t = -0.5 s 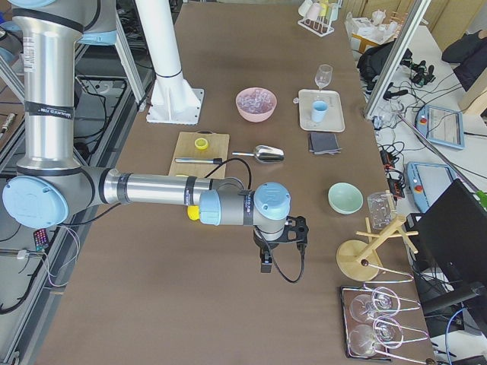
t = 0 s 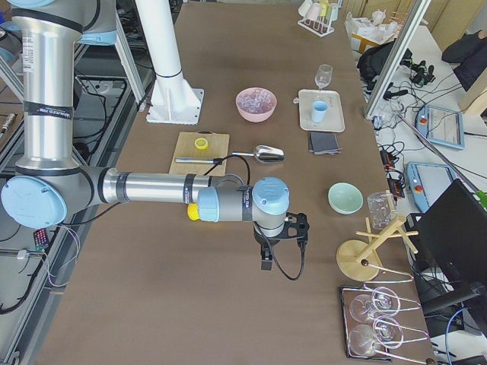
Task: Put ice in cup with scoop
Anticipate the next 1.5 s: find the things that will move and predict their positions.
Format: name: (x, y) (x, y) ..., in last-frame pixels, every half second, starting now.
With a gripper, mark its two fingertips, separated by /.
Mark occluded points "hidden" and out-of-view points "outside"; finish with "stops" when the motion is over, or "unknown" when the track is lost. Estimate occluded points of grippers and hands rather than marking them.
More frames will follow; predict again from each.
robot's right gripper: (266, 238)/(266, 266) (263, 244)/(262, 271) (263, 245)/(261, 273) (262, 248)/(260, 275)

